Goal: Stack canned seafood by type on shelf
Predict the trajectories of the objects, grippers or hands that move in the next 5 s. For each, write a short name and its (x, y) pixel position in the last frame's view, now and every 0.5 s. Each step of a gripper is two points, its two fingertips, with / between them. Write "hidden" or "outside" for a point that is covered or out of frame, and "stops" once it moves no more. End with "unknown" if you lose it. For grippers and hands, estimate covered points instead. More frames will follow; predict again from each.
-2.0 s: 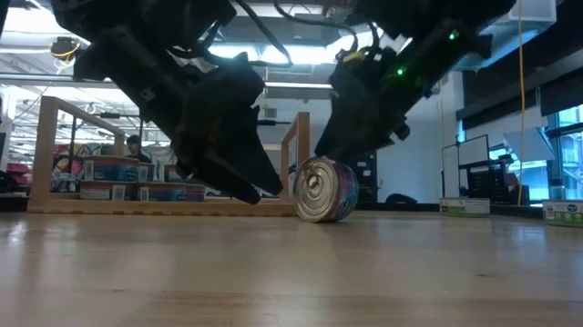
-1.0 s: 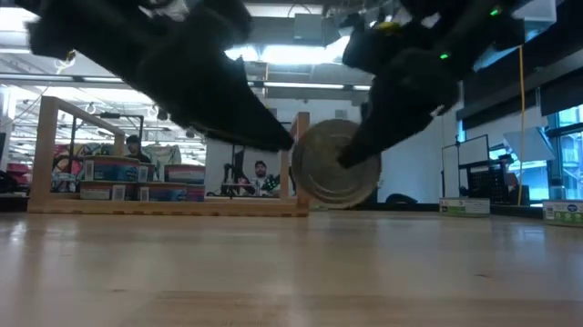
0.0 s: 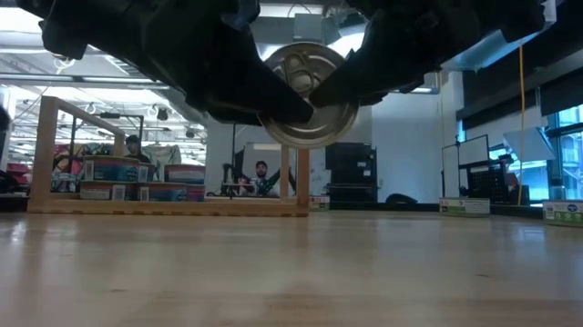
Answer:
blue and red seafood can: (308, 95) (291, 127) (276, 154) (271, 167) (268, 168) (247, 159) (219, 135) (190, 109) (206, 98) (220, 92) (229, 114)
robot's left gripper: (307, 118)/(312, 108) (292, 143)/(302, 127) (266, 179)/(278, 167) (263, 192)/(275, 178) (261, 192)/(273, 178) (244, 189)/(255, 172) (213, 155)/(223, 141) (187, 131)/(195, 111) (202, 132)/(214, 114) (210, 100)/(221, 85) (232, 118)/(242, 94)
robot's right gripper: (312, 99)/(307, 107) (324, 102)/(311, 116) (371, 158)/(346, 152) (397, 182)/(367, 169) (399, 184)/(368, 169) (405, 212)/(370, 192) (386, 212)/(361, 195) (362, 188)/(346, 174) (336, 173)/(331, 164) (335, 172)/(329, 163) (345, 184)/(335, 174)

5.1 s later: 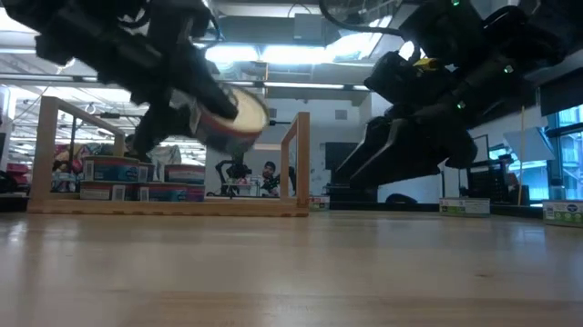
blue and red seafood can: (230, 121) (261, 185) (262, 186) (254, 187) (246, 186) (247, 186) (244, 186) (246, 186) (247, 186) (250, 184) (283, 172)
robot's left gripper: (227, 135)/(238, 111) (255, 209)/(269, 187) (257, 216)/(275, 186) (232, 208)/(250, 184) (225, 218)/(243, 196) (207, 200)/(220, 177) (208, 186)/(217, 172) (213, 182)/(221, 169) (224, 171)/(232, 159) (226, 168)/(232, 157) (232, 155)/(237, 143)
robot's right gripper: (349, 186)/(336, 177) (382, 205)/(357, 205) (376, 198)/(352, 198) (355, 176)/(335, 176) (351, 173)/(331, 171) (347, 168)/(327, 165) (340, 161)/(322, 157) (331, 149)/(317, 148) (285, 152)/(294, 163) (236, 180)/(256, 190) (278, 182)/(283, 184)

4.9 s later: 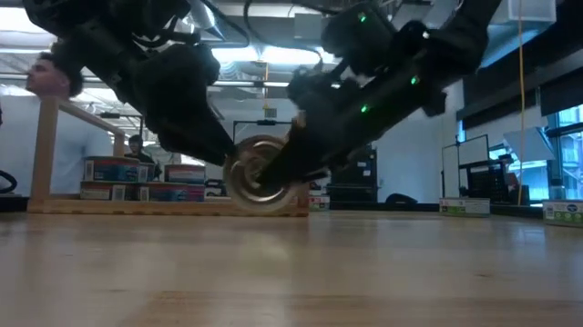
blue and red seafood can: (264, 174) (311, 126) (335, 60) (316, 46) (312, 26) (310, 19) (308, 20) (286, 35) (254, 43) (219, 46) (193, 67)
robot's left gripper: (229, 164)/(234, 152) (270, 68)/(262, 67) (297, 8)/(279, 51) outside/(288, 51) (304, 8)/(286, 55) (306, 2)/(292, 45) (305, 2)/(297, 31) (286, 5)/(280, 24) (251, 26)/(253, 37) (220, 39)/(225, 42) (182, 68)/(189, 71)
robot's right gripper: (259, 183)/(267, 186) (336, 110)/(335, 127) (332, 41)/(327, 76) (310, 20)/(306, 58) (310, 1)/(305, 39) outside/(302, 34) outside/(318, 35) outside/(343, 55) (376, 50)/(363, 101) (387, 110)/(376, 140) (385, 133)/(375, 157)

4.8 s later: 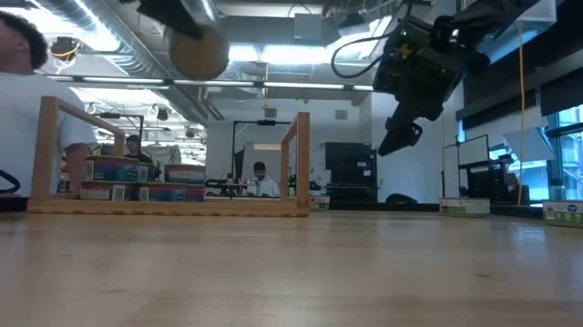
blue and red seafood can: (198, 48) (185, 95) (172, 141) (164, 169) stops
robot's left gripper: (199, 34)/(204, 37) (174, 109)/(183, 116) (172, 150)/(178, 164) (169, 162)/(174, 179) (175, 154)/(179, 172) (165, 151)/(167, 170) (203, 104)/(212, 106) (220, 125)/(228, 115) (223, 153)/(233, 149) (222, 161)/(233, 159) (222, 161)/(233, 159)
robot's right gripper: (388, 129)/(378, 154) (383, 131)/(372, 155) (379, 128)/(367, 150) (378, 127)/(366, 150) (377, 127)/(365, 149) (377, 127)/(365, 149) (376, 127)/(367, 151) (419, 156)/(424, 152) (448, 165)/(458, 157) (458, 196)/(462, 194) (447, 203)/(449, 202)

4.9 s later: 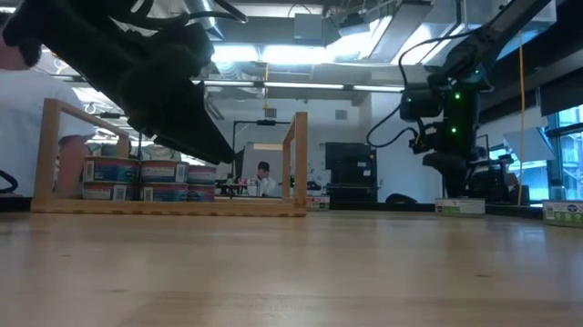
green and white seafood can: (460, 207) (435, 208) (407, 209) (391, 212) (391, 212) (355, 212) (276, 214) stops
robot's left gripper: (222, 161)/(233, 159) (224, 162)/(236, 160) (224, 163)/(236, 160) (223, 163)/(236, 159) (223, 163)/(236, 159) (224, 162)/(236, 159) (250, 135)/(263, 126) (258, 144)/(268, 133) (293, 140)/(307, 131) (283, 165)/(283, 165) (258, 198)/(258, 198)
robot's right gripper: (451, 203)/(453, 202) (430, 203)/(431, 201) (402, 207)/(402, 206) (386, 198)/(384, 197) (404, 181)/(402, 180) (365, 212)/(363, 212) (282, 195)/(281, 195) (309, 129)/(307, 130) (350, 129)/(346, 130) (341, 112)/(337, 115) (326, 138)/(298, 142)

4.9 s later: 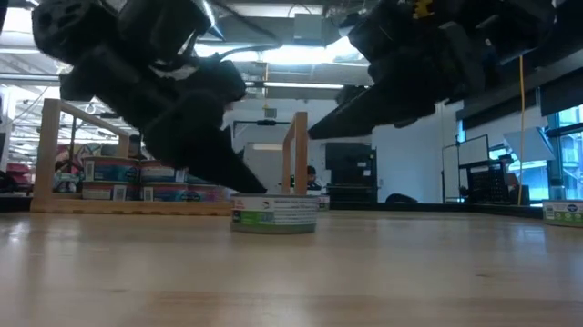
green and white seafood can: (274, 214) (276, 213) (277, 210) (275, 199) (305, 182) (334, 166) (324, 131) (314, 126) (305, 115) (282, 97) (261, 82)
robot's left gripper: (265, 193)/(265, 193) (245, 208)/(245, 208) (254, 214)/(254, 214) (252, 211)/(252, 211) (258, 200)/(258, 199) (266, 171)/(270, 158) (279, 138)/(279, 134) (281, 132)/(285, 133) (280, 130)/(287, 131) (301, 107)/(303, 104) (250, 74)/(253, 75)
robot's right gripper: (331, 124)/(309, 135) (293, 211)/(271, 173) (303, 230)/(278, 191) (295, 220)/(275, 181) (289, 208)/(280, 190) (342, 178)/(331, 165) (337, 137)/(333, 130) (323, 134)/(321, 130) (320, 128)/(318, 126) (308, 106)/(306, 107) (371, 71)/(356, 76)

